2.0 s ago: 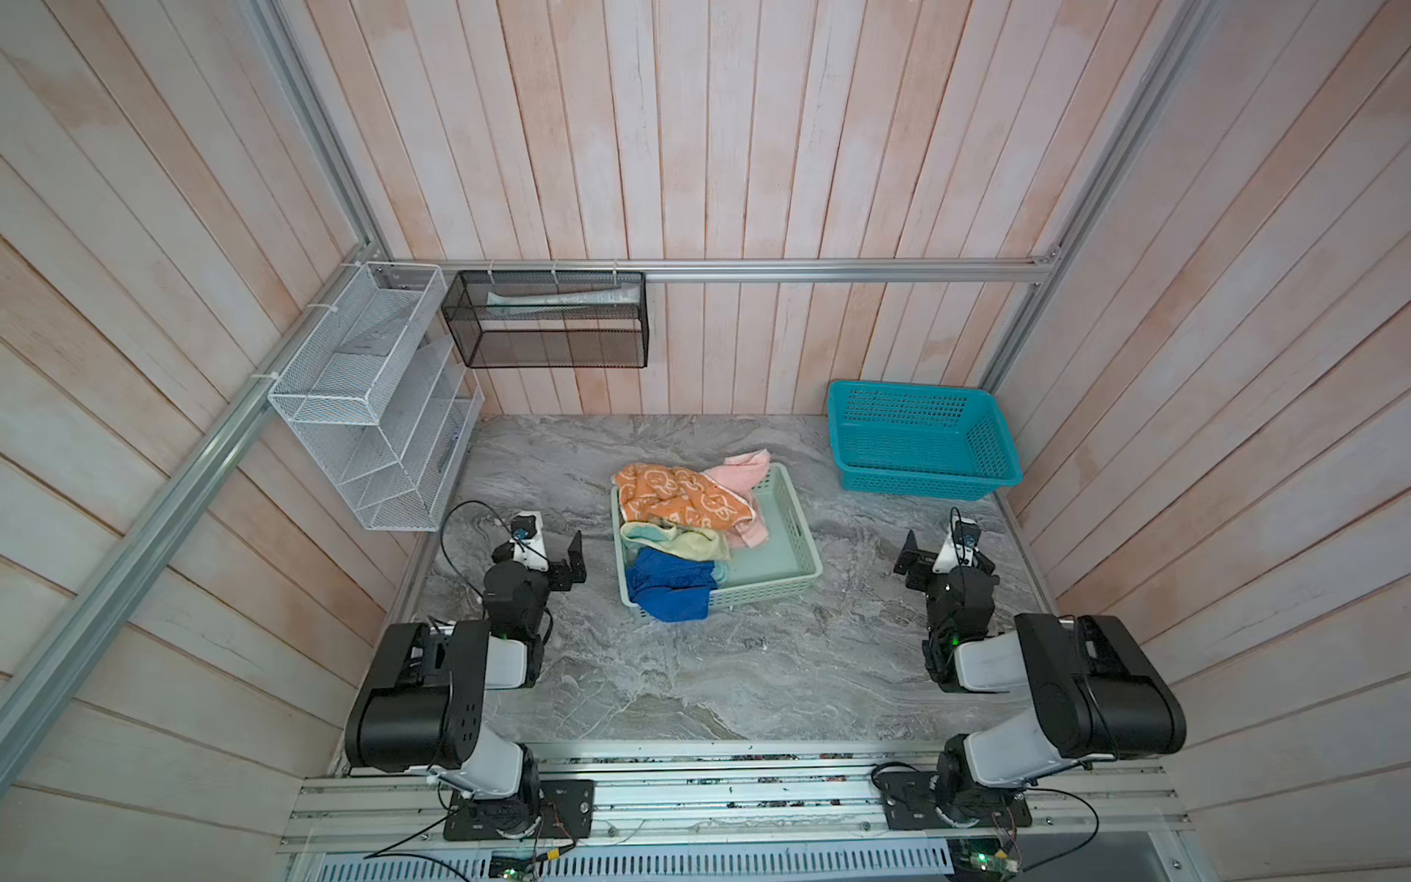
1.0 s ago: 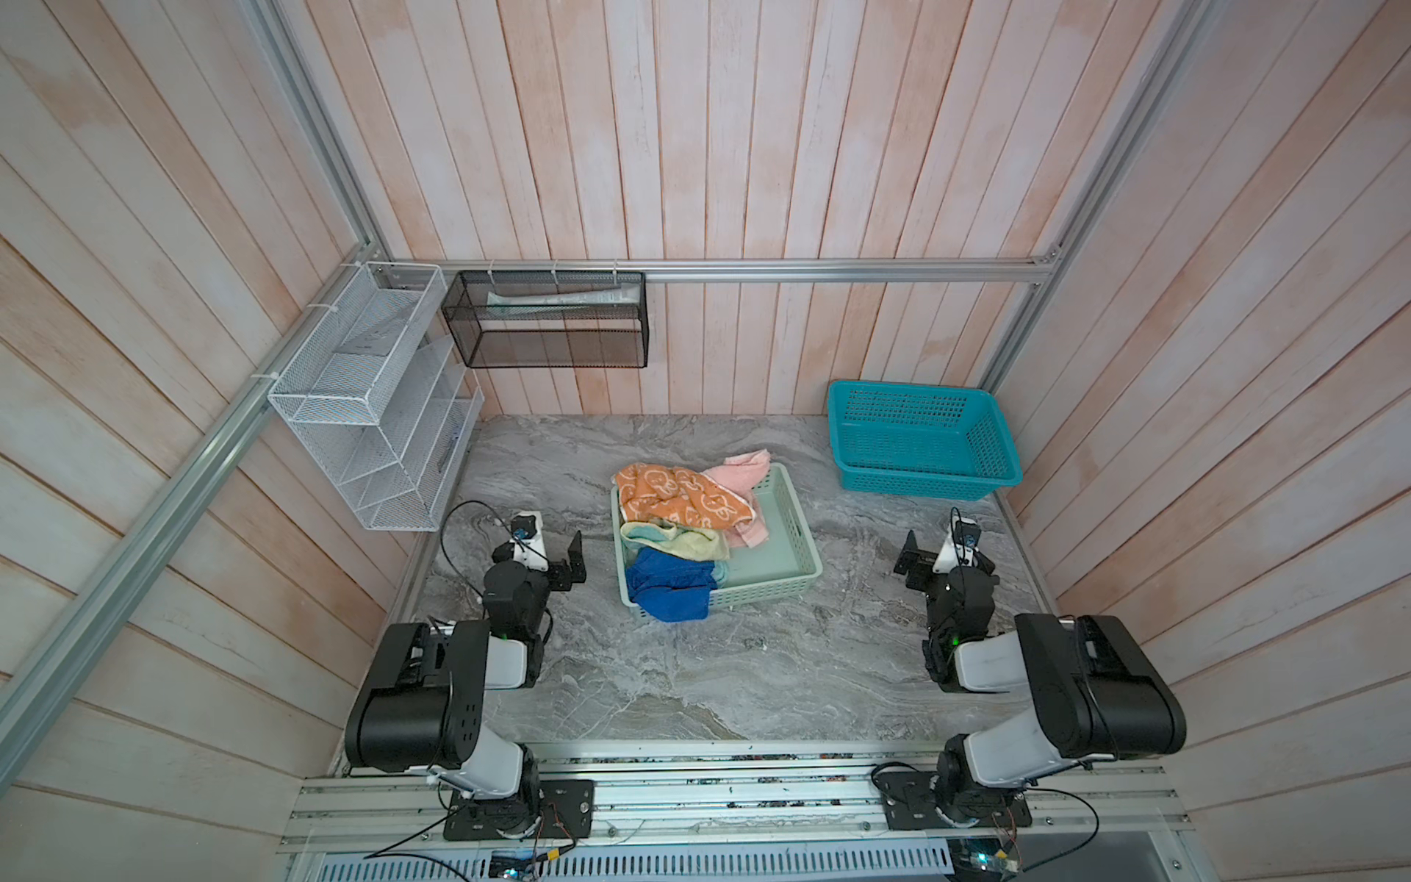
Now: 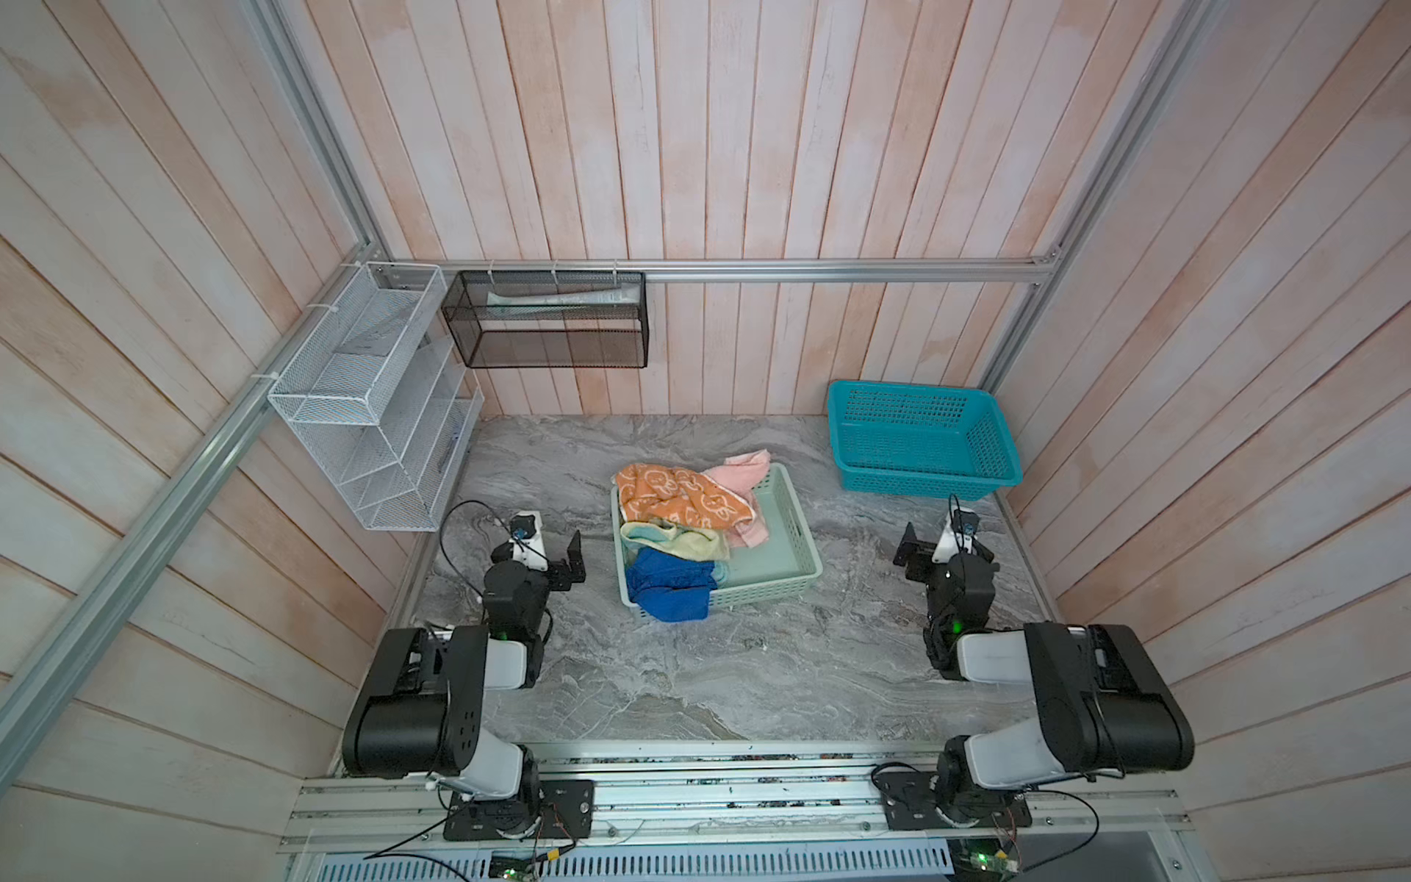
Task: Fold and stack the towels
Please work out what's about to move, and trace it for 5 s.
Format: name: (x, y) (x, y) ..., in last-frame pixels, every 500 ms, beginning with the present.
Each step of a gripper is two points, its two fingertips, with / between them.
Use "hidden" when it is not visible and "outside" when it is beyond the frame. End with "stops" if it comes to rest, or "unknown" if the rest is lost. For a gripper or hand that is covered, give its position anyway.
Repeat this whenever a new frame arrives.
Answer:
light green basket: (714, 536) (714, 536) (690, 535) (583, 532) (553, 536) stops
teal basket: (922, 437) (922, 437) (914, 437) (884, 437) (877, 436) stops
pink towel: (736, 494) (736, 494) (713, 495) (609, 500) (575, 505) (571, 507) (571, 507) hidden hidden (571, 503) (585, 394)
orange patterned towel: (679, 496) (678, 496) (649, 495) (541, 493) (507, 501) (507, 501) (507, 501) (507, 501) (507, 501) (507, 501) (557, 468)
pale yellow towel: (675, 540) (675, 540) (649, 541) (541, 543) (516, 545) (516, 545) (516, 545) (516, 545) (517, 545) (520, 545) (553, 538)
blue towel: (670, 584) (670, 584) (645, 584) (537, 586) (514, 591) (514, 591) (514, 591) (514, 591) (514, 591) (514, 591) (520, 581)
left gripper: (536, 531)/(578, 529) (613, 483)/(643, 489) (740, 528)/(736, 548) (625, 508)/(625, 529) (602, 490)/(607, 509) (604, 504)/(623, 509) (598, 491)/(620, 497) (595, 504)/(613, 511) (591, 501)/(605, 507) (591, 490)/(600, 495) (570, 366)/(577, 374)
right gripper: (908, 520)/(950, 523) (888, 463)/(918, 459) (826, 427)/(833, 409) (779, 428)/(788, 410) (772, 421)/(782, 403) (765, 477)/(779, 457) (810, 526)/(824, 508) (840, 498)/(853, 481) (851, 485)/(864, 467) (855, 479)/(868, 461) (849, 456)/(865, 440)

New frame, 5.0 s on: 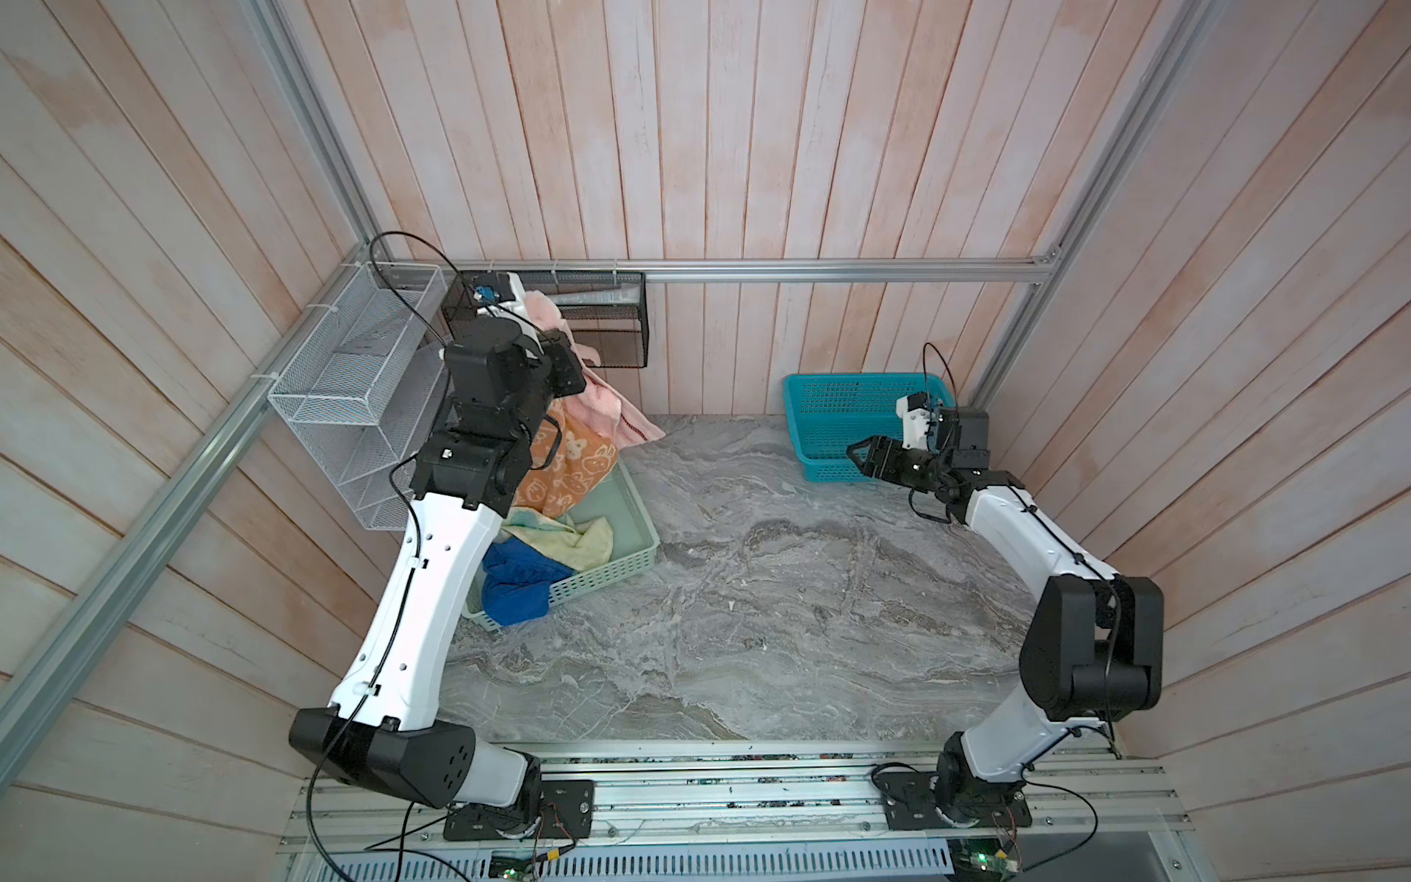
pink towel: (586, 386) (593, 375) (591, 498) (589, 499) (565, 506) (639, 526) (713, 546) (783, 564) (783, 564) (785, 548) (793, 485)
orange patterned towel: (560, 465) (562, 463) (622, 560) (622, 560) (621, 560) (612, 552) (604, 545) stops
left gripper: (569, 357)/(575, 366) (584, 331)/(591, 340) (548, 487)/(554, 507) (598, 479)/(602, 500) (633, 512)/(641, 519) (666, 519)/(671, 530) (699, 525)/(700, 541) (732, 530)/(730, 550) (767, 506)/(765, 526) (765, 487)/(764, 499) (740, 419)/(741, 428)
right gripper: (849, 454)/(864, 439) (807, 459)/(827, 443) (773, 483)/(793, 466) (764, 488)/(784, 471) (758, 502)/(778, 486) (786, 517)/(804, 502) (814, 532)/(831, 517) (840, 548)/(856, 533) (848, 570)/(859, 553) (850, 558)/(859, 542) (894, 459)/(897, 449)

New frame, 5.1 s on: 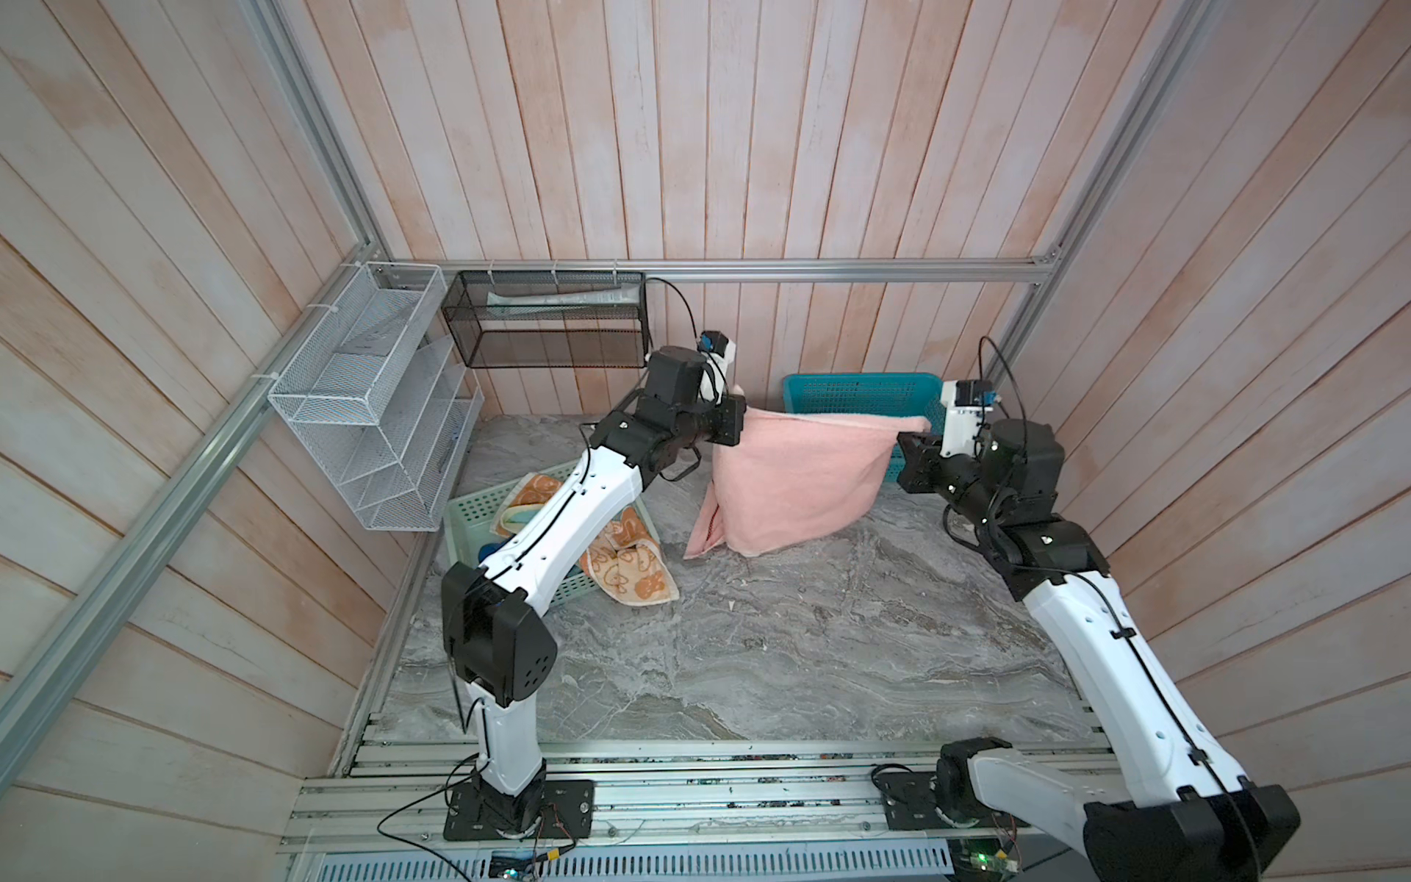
pink towel: (794, 476) (776, 529) (784, 596) (787, 600) (777, 600) (753, 602) (746, 604) (743, 604) (743, 604) (745, 606) (745, 589)
left gripper: (736, 410)/(739, 419) (725, 496)/(725, 505) (724, 538)/(723, 551) (762, 512)/(756, 529) (793, 554)/(784, 567) (746, 593)/(737, 606) (782, 536)/(773, 549) (800, 542)/(789, 558) (808, 550)/(795, 565) (796, 560)/(787, 569) (789, 523)/(782, 530)
right gripper: (900, 445)/(902, 437) (889, 516)/(891, 507) (885, 564)/(889, 552) (878, 568)/(887, 552) (873, 589)/(882, 571) (823, 566)/(832, 548) (832, 573)/(848, 555) (827, 600)/(842, 584) (830, 604)/(842, 589) (838, 597)/(844, 590) (840, 574)/(846, 567)

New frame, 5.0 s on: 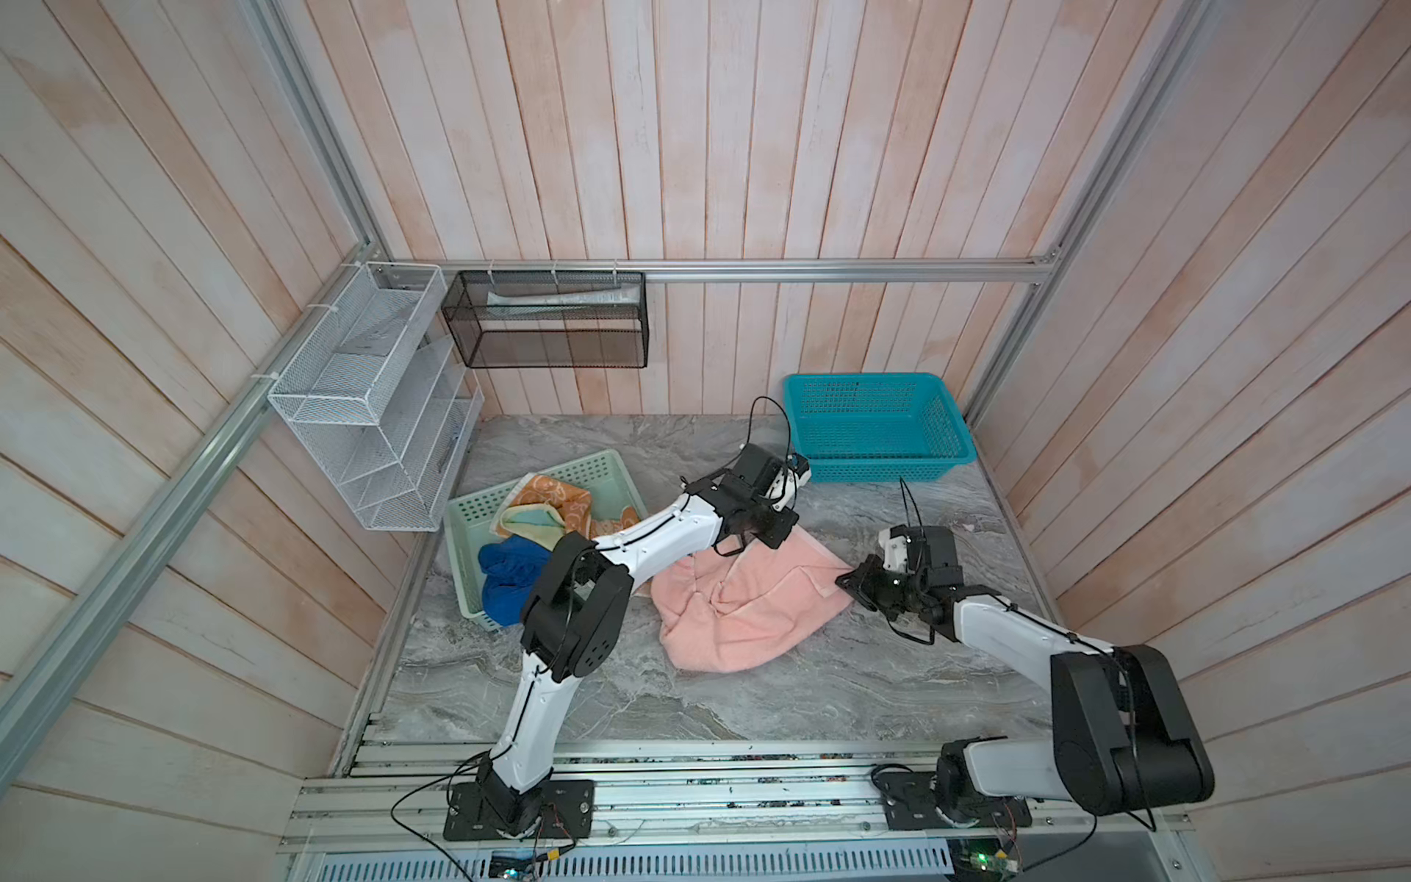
pink towel: (743, 595) (779, 496) (860, 424) (906, 467) (847, 521) (790, 545) (791, 578) (773, 597) (754, 588) (756, 574) (755, 594)
left gripper: (789, 529)/(783, 536) (786, 436)/(780, 444) (840, 395)/(832, 406) (830, 382)/(824, 393) (754, 360)/(750, 370) (715, 413)/(713, 422) (723, 547)/(721, 555) (716, 589)/(714, 597) (694, 507)/(694, 516) (690, 470)/(688, 478) (677, 586)/(675, 592)
right gripper: (836, 582)/(842, 576) (897, 460)/(901, 452) (1034, 344)/(1041, 332) (1073, 303)/(1083, 291) (960, 332)/(966, 322) (878, 421)/(880, 412) (858, 564)/(860, 555) (816, 616)/(818, 607) (808, 550)/(810, 542) (842, 493)/(842, 484) (823, 615)/(828, 606)

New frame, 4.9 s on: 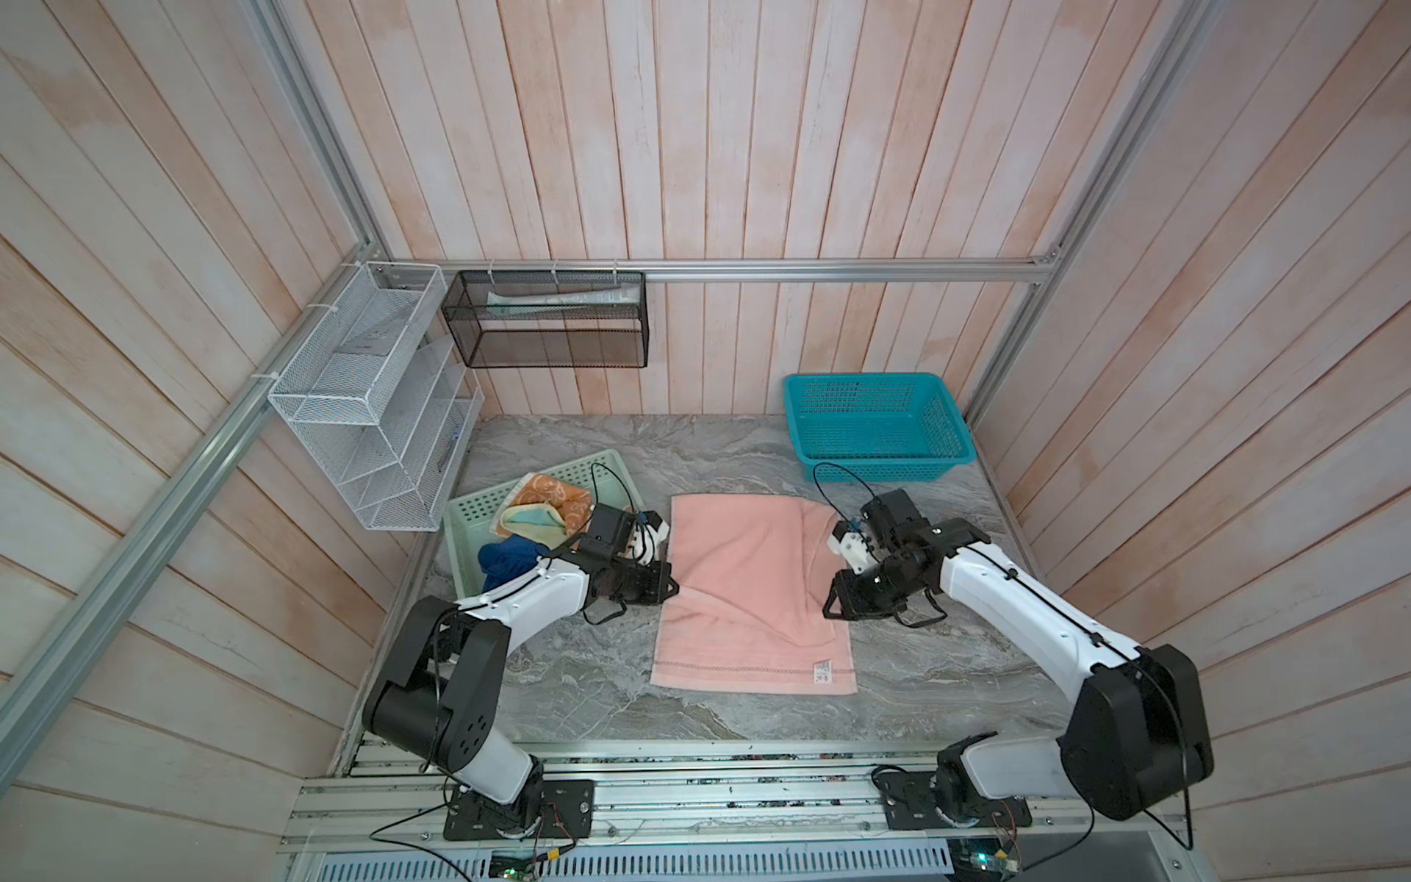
left gripper: (677, 584)/(675, 591) (677, 591)/(675, 598) (677, 587)/(675, 594) (679, 569)/(677, 576) (677, 536)/(675, 543) (688, 615)/(686, 622) (701, 587)/(699, 593) (707, 573)/(705, 580) (704, 631)/(701, 638) (692, 650)/(687, 658) (685, 656)/(680, 664)
right gripper: (825, 613)/(829, 604) (819, 622)/(825, 612) (822, 612)/(827, 603) (828, 584)/(831, 575) (856, 546)/(858, 537) (845, 640)/(847, 631) (860, 602)/(862, 593) (879, 588)/(881, 579) (864, 642)/(866, 633) stops

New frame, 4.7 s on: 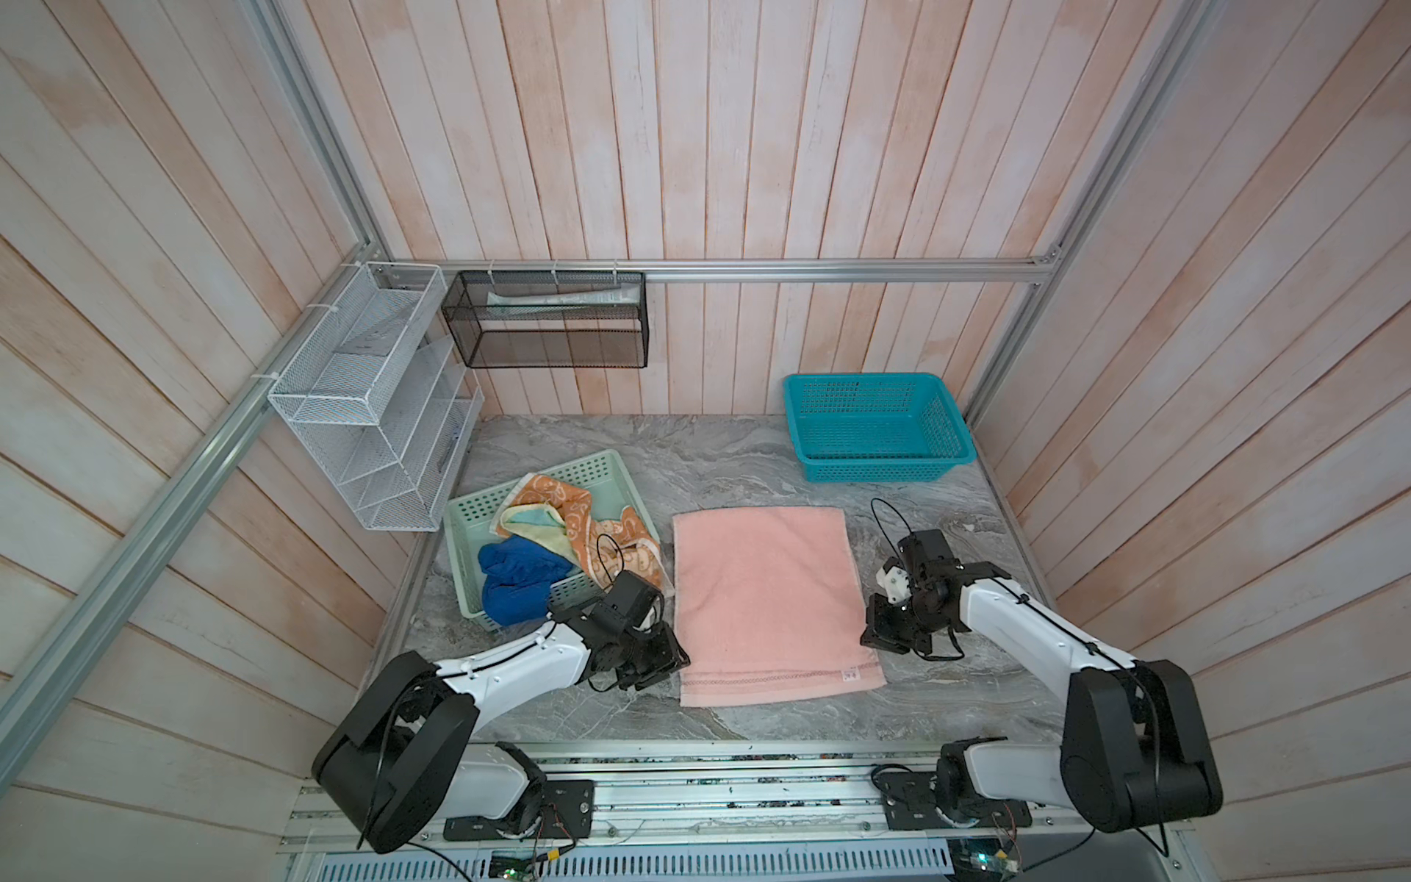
light green basket: (553, 536) (553, 536) (553, 536) (553, 536) (553, 536) (553, 536) (553, 536) (553, 536) (532, 534) (509, 531) (509, 531)
pink towel: (772, 606) (772, 606) (771, 605) (769, 609) (769, 616) (769, 624) (767, 634) stops
orange patterned towel: (595, 538) (595, 538) (595, 538) (595, 538) (595, 538) (595, 538) (595, 538) (595, 538) (575, 532) (553, 525) (553, 525)
pale yellow towel: (538, 529) (538, 529) (538, 529) (538, 529) (538, 529) (538, 529) (538, 529) (538, 529) (519, 527) (498, 525) (498, 525)
blue towel: (520, 580) (520, 580) (520, 580) (520, 580) (520, 580) (520, 580) (520, 580) (520, 580) (500, 577) (478, 573) (478, 573)
left gripper: (688, 657)/(681, 666) (683, 655)/(679, 662) (678, 652)/(676, 658) (676, 661)/(673, 667) (675, 675)/(672, 681) (673, 688)/(668, 694) (662, 698)/(660, 705) (668, 677)/(660, 691) (667, 606)/(660, 621) (666, 536)/(661, 551) (680, 535)/(674, 547)
right gripper: (862, 642)/(864, 633) (860, 644)/(862, 635) (858, 649)/(860, 640) (860, 658)/(862, 649) (864, 665)/(864, 656) (866, 674)/(866, 665) (864, 693)/(864, 684) (860, 677)/(860, 653) (853, 621)/(856, 599) (847, 567)/(851, 547) (843, 555)/(847, 540)

